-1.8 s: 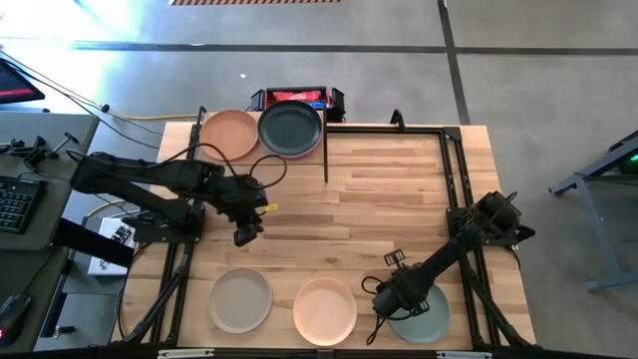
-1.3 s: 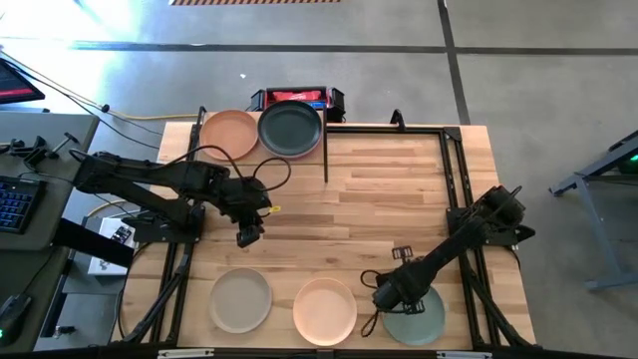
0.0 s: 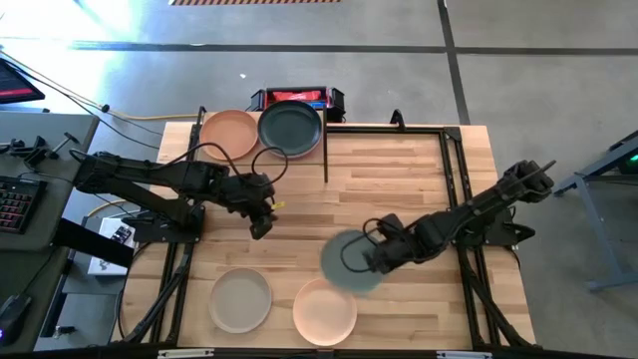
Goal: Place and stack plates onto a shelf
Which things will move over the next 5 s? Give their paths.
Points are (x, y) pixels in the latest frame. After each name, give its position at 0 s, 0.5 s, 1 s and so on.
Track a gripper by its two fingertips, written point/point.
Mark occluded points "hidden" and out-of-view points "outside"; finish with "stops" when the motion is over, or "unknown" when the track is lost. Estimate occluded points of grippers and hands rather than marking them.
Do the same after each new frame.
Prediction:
light green plate: (352, 262) (342, 244) (333, 226) (326, 218) (323, 219) (322, 219) (320, 219) (308, 203) (287, 169) (253, 124) (232, 110)
robot's left gripper: (274, 212)/(277, 218) (283, 206)/(286, 213) (291, 208)/(295, 215) (297, 204)/(301, 211) (299, 204)/(301, 208) (300, 205)/(300, 206) (299, 204)/(300, 205) (284, 191)/(285, 192) (261, 164)/(262, 165) (228, 131)/(229, 131) (210, 126)/(211, 126)
robot's right gripper: (382, 251)/(382, 251) (360, 228)/(360, 228) (357, 216)/(357, 216) (354, 215)/(354, 215) (351, 215)/(351, 215) (351, 219)/(351, 219) (348, 220)/(353, 218) (350, 225)/(356, 221) (354, 224)/(359, 218) (358, 221)/(363, 214) (359, 220)/(363, 213)

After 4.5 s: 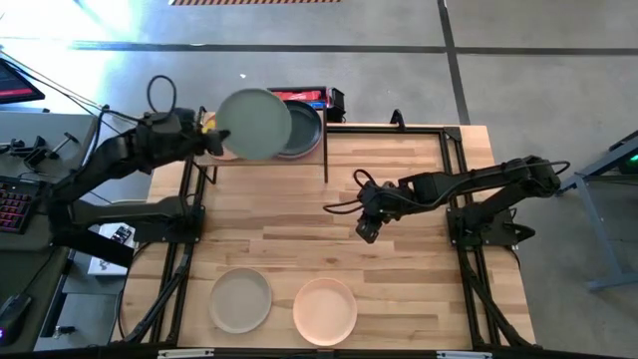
light green plate: (253, 124) (232, 110) (226, 111) (228, 118) (230, 122) (231, 124) (231, 127) (230, 132) stops
robot's left gripper: (228, 131)/(229, 131) (210, 126)/(211, 126) (202, 126)/(203, 125) (206, 131)/(208, 130) (209, 133)/(211, 132) (210, 134)/(213, 132) (207, 139)/(214, 137) (203, 151)/(211, 149) (207, 147)/(214, 145) (208, 167)/(216, 166) (232, 171)/(237, 172)

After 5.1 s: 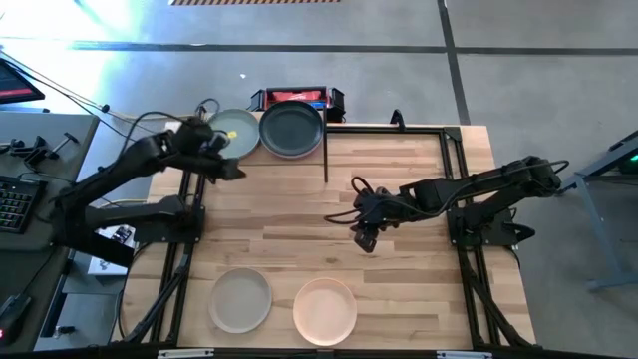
pale pink plate: (325, 311) (325, 311) (325, 311) (325, 311) (326, 311) (327, 310) (329, 308) (328, 294) (327, 285) stops
robot's left gripper: (240, 175)/(245, 175) (262, 209)/(265, 212) (261, 247)/(262, 253) (261, 277)/(261, 284) (265, 288)/(266, 295) (276, 289)/(278, 295) (285, 287)/(287, 293) (298, 274)/(301, 279) (303, 261)/(307, 265) stops
robot's right gripper: (351, 228)/(355, 221) (343, 241)/(347, 233) (342, 267)/(347, 260) (340, 287)/(346, 279) (346, 298)/(351, 290) (350, 295)/(351, 293) (350, 289)/(350, 289) (351, 272)/(351, 272) (348, 262)/(348, 262) stops

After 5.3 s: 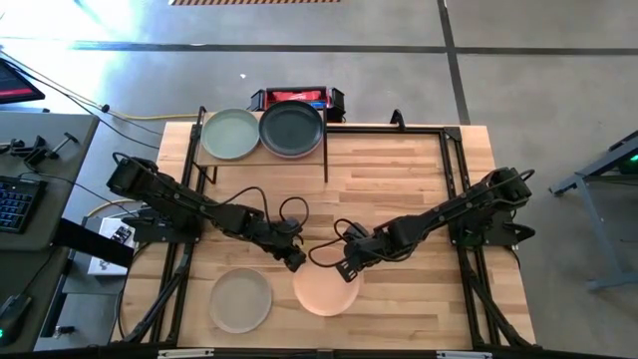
pale pink plate: (326, 283) (326, 284) (324, 284) (323, 284) (322, 284) (319, 283) (309, 265) (299, 243) (288, 221) (269, 187) (244, 140)
robot's left gripper: (304, 261)/(305, 262) (305, 261)/(305, 261) (303, 261)/(303, 261) (303, 261)/(303, 261) (302, 260)/(302, 260) (300, 260)/(300, 260) (291, 249)/(291, 249) (277, 231)/(277, 231) (267, 209)/(267, 209) (246, 182)/(246, 182) (213, 138)/(213, 138)
robot's right gripper: (348, 261)/(348, 261) (348, 262)/(348, 262) (346, 263)/(346, 263) (345, 263)/(345, 263) (343, 267)/(346, 265) (341, 268)/(346, 263) (344, 250)/(350, 245) (357, 240)/(363, 235) (360, 237)/(366, 230) (360, 225)/(364, 217) (359, 215)/(364, 208)

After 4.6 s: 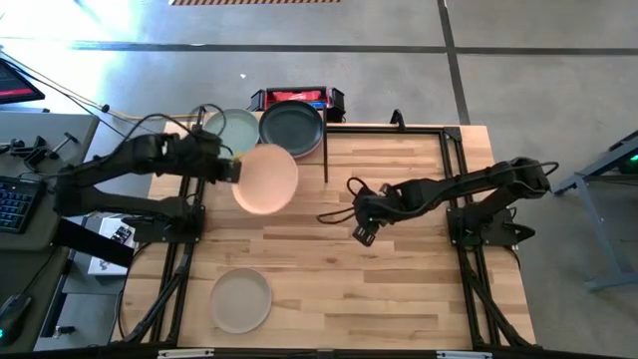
pale pink plate: (265, 179) (238, 130) (233, 127) (227, 125) (229, 130) (230, 132) (230, 132) (228, 133) stops
robot's left gripper: (237, 173)/(237, 173) (207, 134)/(207, 134) (188, 128)/(188, 128) (195, 130)/(195, 130) (203, 134)/(204, 134) (198, 138)/(202, 137) (210, 141)/(215, 141) (210, 151)/(215, 150) (201, 148)/(205, 148) (240, 141)/(241, 141) (248, 144)/(249, 144)
robot's right gripper: (359, 222)/(364, 215) (358, 214)/(362, 206) (354, 210)/(358, 202) stops

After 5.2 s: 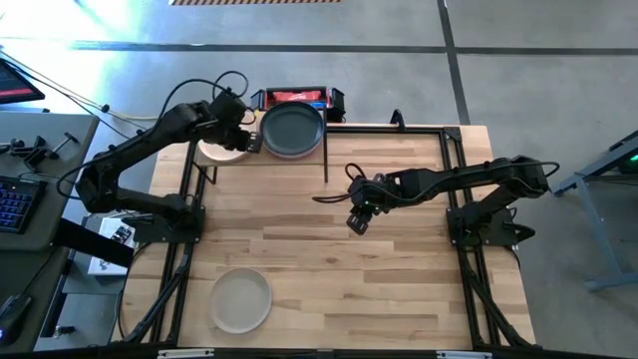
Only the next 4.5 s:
robot's left gripper: (248, 144)/(250, 145) (251, 148)/(252, 148) (238, 141)/(240, 141) (234, 153)/(235, 153) (246, 190)/(247, 191) (244, 222)/(245, 223) (242, 244)/(243, 245) (242, 257)/(246, 265) (243, 263)/(246, 271) (244, 263)/(245, 271)
robot's right gripper: (351, 211)/(356, 204) (351, 211)/(356, 204) (351, 211)/(356, 204) (351, 211)/(356, 204) (343, 218)/(346, 210) (333, 225)/(336, 217) stops

